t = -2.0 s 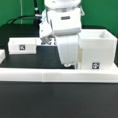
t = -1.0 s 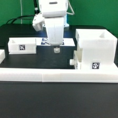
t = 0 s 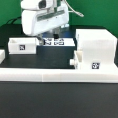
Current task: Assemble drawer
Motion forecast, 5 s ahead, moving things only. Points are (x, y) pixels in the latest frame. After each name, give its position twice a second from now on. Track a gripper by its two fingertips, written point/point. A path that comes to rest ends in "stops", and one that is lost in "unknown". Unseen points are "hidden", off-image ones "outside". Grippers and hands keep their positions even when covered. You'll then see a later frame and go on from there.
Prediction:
white drawer with knob: (22, 46) (22, 46) (22, 46) (22, 46) (22, 46) (22, 46) (24, 46) (27, 45) (30, 44) (33, 42) (35, 43)
gripper: (43, 44)/(55, 39) (42, 43)/(57, 39) (38, 39)/(53, 37) (33, 39)/(48, 37) (31, 40)/(46, 39) (28, 45)/(43, 44) (31, 46)/(41, 45) (36, 45)/(37, 45) (36, 45)/(37, 45) (44, 40)/(45, 40) (44, 40)/(45, 40)

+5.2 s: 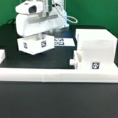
white drawer with knob: (36, 44) (45, 45) (48, 46) (51, 47) (53, 48) (54, 49) (57, 50) (62, 50) (65, 51) (68, 51) (71, 51)
gripper: (42, 43)/(43, 42) (44, 43)/(44, 43) (45, 43)/(45, 43) (45, 44)/(45, 44) (46, 45)/(46, 45) (47, 46)/(47, 46) (49, 46)/(49, 46) (52, 47)/(52, 47) (57, 48)/(57, 48) (58, 48)/(58, 48) (59, 49)/(59, 48)

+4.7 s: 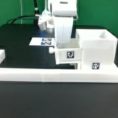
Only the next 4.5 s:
white drawer with knob: (70, 51) (72, 51) (72, 51) (72, 51) (72, 51) (72, 51) (72, 51) (78, 51) (85, 51) (91, 51)
gripper: (59, 49)/(59, 48) (62, 49)/(61, 48) (62, 49)/(62, 48) (64, 49)/(63, 44) (60, 38)/(59, 32) (50, 36)/(49, 29) (44, 46)/(44, 39) (59, 50)/(58, 42) (69, 53)/(68, 45) (49, 49)/(51, 40)

